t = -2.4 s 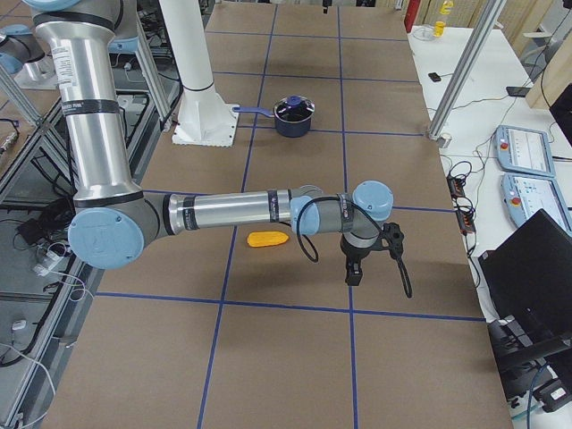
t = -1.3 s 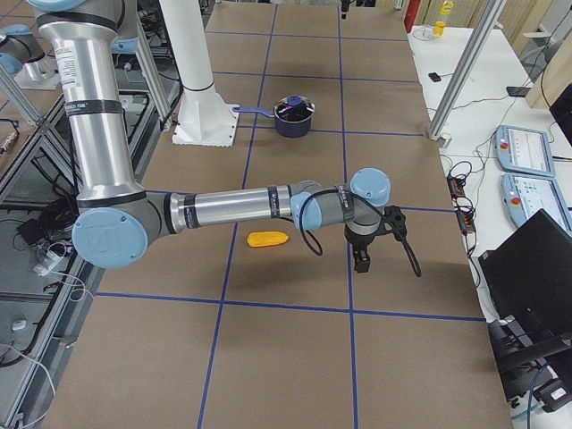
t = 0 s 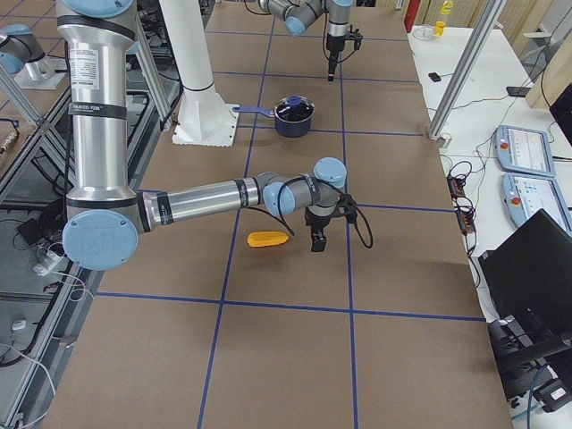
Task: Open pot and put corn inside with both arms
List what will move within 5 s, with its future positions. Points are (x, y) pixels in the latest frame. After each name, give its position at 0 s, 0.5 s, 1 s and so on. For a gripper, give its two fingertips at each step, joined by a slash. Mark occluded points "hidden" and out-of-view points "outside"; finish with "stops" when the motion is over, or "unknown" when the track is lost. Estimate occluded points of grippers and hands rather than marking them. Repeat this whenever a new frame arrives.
yellow corn cob: (267, 239) (267, 239) (267, 239) (267, 238) (266, 237) (266, 237) (270, 231) (281, 217) (285, 213) stops
left gripper: (317, 252)/(319, 247) (301, 242)/(304, 237) (288, 241)/(292, 236) (276, 242)/(281, 236) (273, 242)/(277, 235) (269, 242)/(272, 235) (272, 237)/(273, 229) (284, 224)/(284, 215) (288, 220)/(288, 211) stops
right gripper: (330, 81)/(332, 79) (319, 92)/(320, 89) (314, 95)/(315, 92) (310, 97)/(312, 94) (310, 97)/(312, 94) (310, 97)/(312, 94) (308, 98)/(310, 95) (301, 100)/(304, 98) (296, 102)/(300, 99) (292, 103)/(297, 99) (288, 104)/(293, 100)

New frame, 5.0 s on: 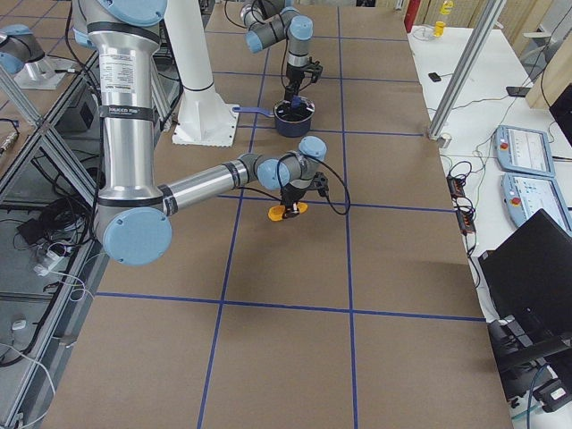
yellow corn cob: (288, 211) (292, 203) (297, 194) (300, 171) (303, 143) (297, 127) (292, 122) (290, 118) (292, 117) hidden hidden
glass lid with blue knob: (294, 108) (294, 108) (294, 108) hidden hidden (321, 75) (330, 66) (336, 58) (334, 55) (329, 60) (326, 63)
left gripper: (290, 217)/(290, 209) (295, 209)/(294, 201) (300, 200)/(298, 192) (304, 176)/(301, 169) (308, 148)/(303, 141) (300, 132)/(295, 125) (297, 124)/(291, 119) (295, 117)/(289, 113) (304, 118)/(297, 114) (330, 144)/(326, 140) (345, 178)/(343, 173)
right gripper: (288, 104)/(293, 100) (289, 103)/(294, 100) (289, 103)/(295, 100) (295, 95)/(300, 92) (304, 84)/(308, 82) (318, 69)/(323, 66) (327, 60)/(332, 58) (332, 53)/(337, 50) (329, 49)/(334, 46) (325, 51)/(330, 49) (326, 47)/(329, 44)

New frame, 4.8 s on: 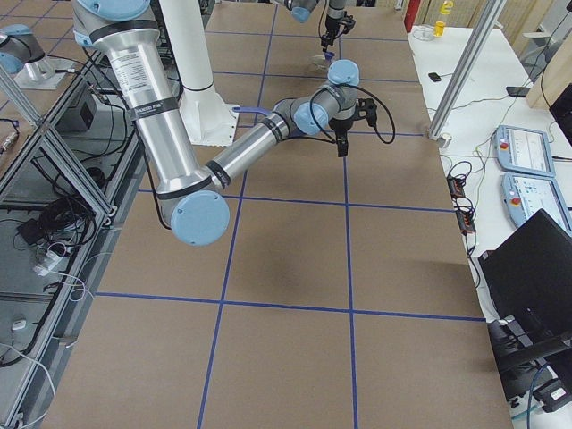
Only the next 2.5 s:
left gripper: (343, 157)/(341, 153) (346, 199)/(346, 194) (350, 240)/(350, 235) (351, 274)/(352, 268) (345, 278)/(346, 273) (341, 282)/(341, 276)
right gripper: (324, 53)/(327, 50) (328, 41)/(331, 39) (332, 30)/(334, 27) (335, 21)/(337, 18) outside outside

